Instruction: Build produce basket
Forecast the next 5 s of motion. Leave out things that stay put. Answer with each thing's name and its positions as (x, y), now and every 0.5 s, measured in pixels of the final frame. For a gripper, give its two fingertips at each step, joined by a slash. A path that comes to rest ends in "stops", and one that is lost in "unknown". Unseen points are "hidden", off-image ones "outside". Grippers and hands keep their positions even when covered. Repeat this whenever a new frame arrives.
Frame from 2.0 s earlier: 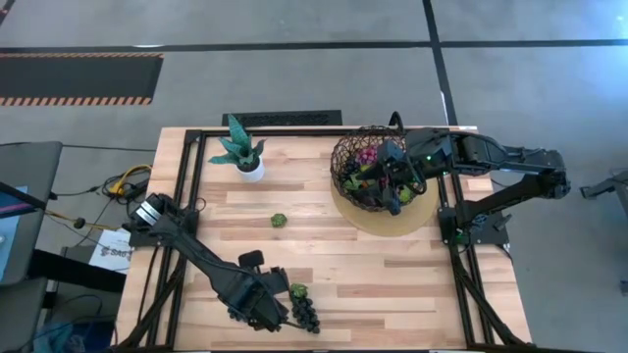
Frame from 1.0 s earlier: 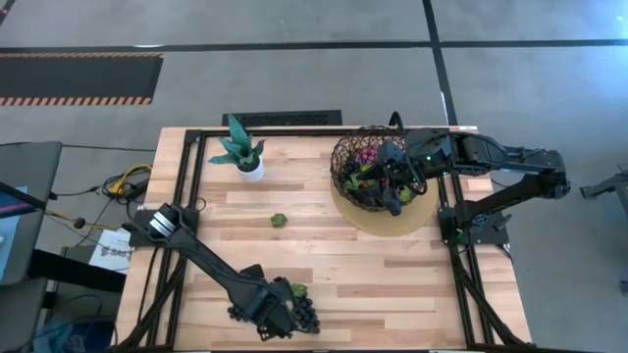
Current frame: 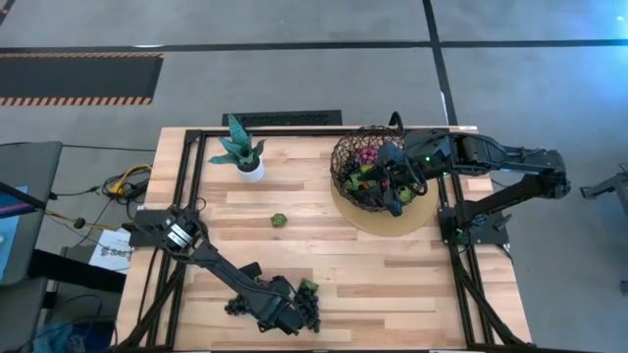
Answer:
dark grape bunch: (247, 303) (273, 285) (300, 233) (335, 186) (351, 166) (357, 171) (361, 179) stops
robot's left gripper: (256, 293)/(256, 295) (267, 278)/(267, 278) (303, 229)/(303, 229) (338, 203)/(338, 203) (352, 147)/(352, 147) (365, 158)/(365, 159) (362, 161)/(364, 167) (349, 152)/(354, 163) (279, 167)/(285, 181) (255, 196)/(258, 214) (254, 203)/(256, 221)
robot's right gripper: (357, 195)/(358, 180) (357, 195)/(358, 181) (358, 194)/(359, 181) (393, 197)/(382, 178) (426, 198)/(412, 177) (431, 196)/(418, 175) (431, 196)/(418, 175) (430, 200)/(417, 179) (382, 214)/(377, 195) (311, 289)/(314, 273) (300, 322)/(310, 310)

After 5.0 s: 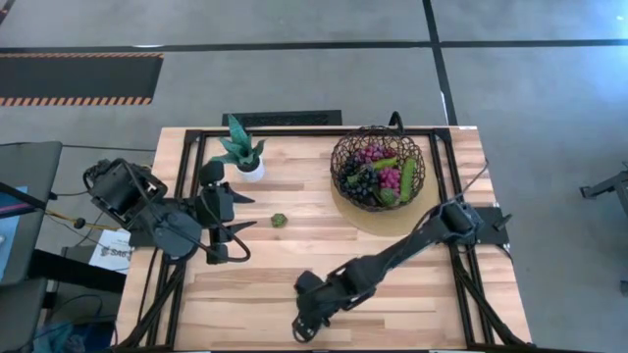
dark grape bunch: (309, 306) (309, 306) (309, 306) (313, 298) (320, 259) (357, 175) (391, 146) (398, 152) stops
robot's left gripper: (254, 203)/(256, 221) (254, 203)/(256, 221) (254, 203)/(256, 221) (254, 203)/(256, 221) (254, 203)/(256, 221) (254, 196)/(257, 214) (253, 188)/(259, 204) (253, 187)/(259, 203) (253, 186)/(260, 201) (254, 181)/(262, 196) (269, 203)/(277, 214)
robot's right gripper: (300, 322)/(310, 310) (308, 314)/(320, 304) (299, 313)/(310, 303) (303, 314)/(309, 309) (309, 279)/(309, 278) (358, 179)/(358, 179) (402, 129)/(402, 128) (392, 159)/(392, 159) (398, 158)/(401, 156) (390, 157)/(399, 148) (377, 141)/(385, 130)

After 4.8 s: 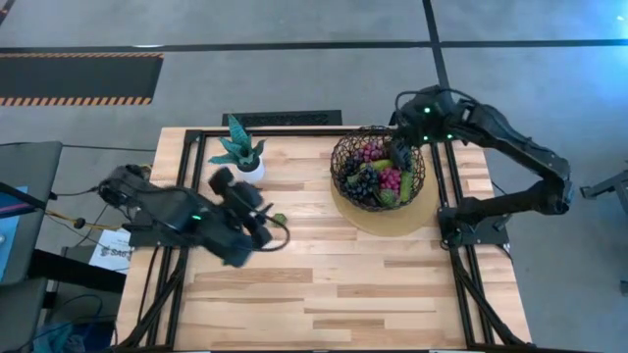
robot's left gripper: (262, 188)/(271, 201) (281, 213)/(287, 224) (284, 209)/(289, 221) (276, 209)/(280, 220) (281, 224)/(284, 235) (279, 219)/(285, 228) (279, 215)/(285, 223) (274, 218)/(280, 227) (276, 221)/(281, 231) (278, 216)/(283, 226) (280, 225)/(280, 226)
robot's right gripper: (381, 145)/(391, 135) (374, 145)/(381, 132) (373, 147)/(380, 137) (369, 146)/(377, 139) (363, 152)/(371, 144) (365, 163)/(368, 153) (373, 154)/(374, 142) stops

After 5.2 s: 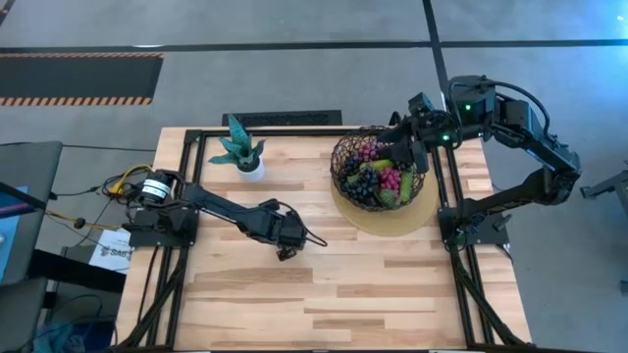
robot's left gripper: (285, 228)/(285, 228) (319, 210)/(319, 210) (349, 170)/(349, 170) (361, 176)/(361, 176) (340, 177)/(340, 177) (272, 187)/(272, 187) (231, 201)/(231, 201) stops
robot's right gripper: (375, 153)/(376, 141) (375, 153)/(376, 141) (384, 161)/(381, 148) (415, 179)/(402, 163) (419, 154)/(420, 143) (433, 136)/(433, 136) (425, 171)/(425, 171) (396, 230)/(396, 230) (421, 234)/(421, 234) (417, 182)/(417, 182) (441, 161)/(441, 161)

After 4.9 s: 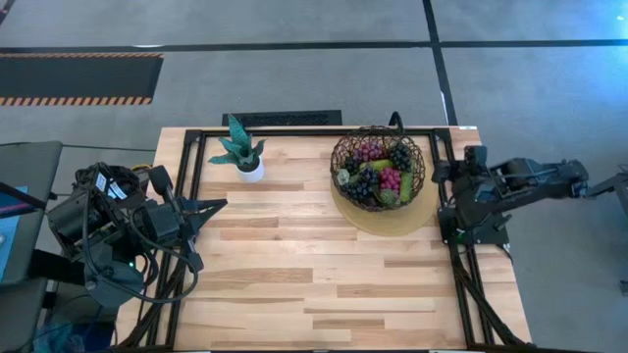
dark grape bunch: (362, 182) (362, 182) (362, 182) (362, 182) (360, 186) (358, 197) (358, 199) (363, 201) (369, 203) stops
small green artichoke: (342, 176) (342, 176) (342, 176) (342, 176) (340, 178) (337, 189) (337, 192) (341, 195) (347, 199) stops
black wire basket: (378, 169) (378, 169) (378, 169) (378, 169) (375, 172) (372, 180) (372, 181) (375, 181) stops
round tan mat: (385, 190) (385, 190) (385, 190) (385, 190) (383, 193) (380, 200) (380, 202) (382, 201) stops
robot's right gripper: (436, 159)/(436, 159) (442, 175)/(442, 175) (423, 178)/(423, 178) (378, 169)/(378, 169) (361, 200)/(361, 200) (359, 216)/(359, 216) (368, 216)/(368, 216) (397, 211)/(397, 211) (388, 204)/(388, 204) (382, 217)/(382, 217) (411, 238)/(411, 238)

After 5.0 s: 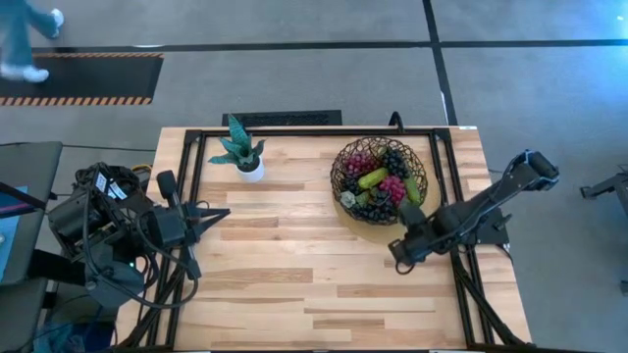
dark grape bunch: (369, 203) (369, 203) (369, 203) (357, 192) stops
dark grape bunch: (391, 162) (391, 162) (391, 162) (397, 165) (399, 173) stops
small green artichoke: (347, 199) (347, 199) (347, 199) (338, 176) hidden hidden hidden hidden hidden hidden hidden
robot's left gripper: (230, 211)/(230, 211) (231, 214)/(231, 214) (231, 214)/(231, 214) (231, 214)/(231, 214) (231, 214)/(231, 214) (231, 217)/(231, 217) (231, 219)/(231, 219) (230, 223)/(230, 223) (241, 241)/(241, 241) (249, 239)/(249, 239) (268, 217)/(268, 217)
robot's right gripper: (411, 238)/(411, 238) (418, 234)/(418, 234) (410, 236)/(410, 236) (380, 245)/(380, 245) (348, 252)/(348, 252) (352, 235)/(352, 235) (376, 200)/(376, 200) (416, 171)/(416, 171) (428, 167)/(428, 167) (434, 165)/(434, 165) (428, 171)/(428, 171)

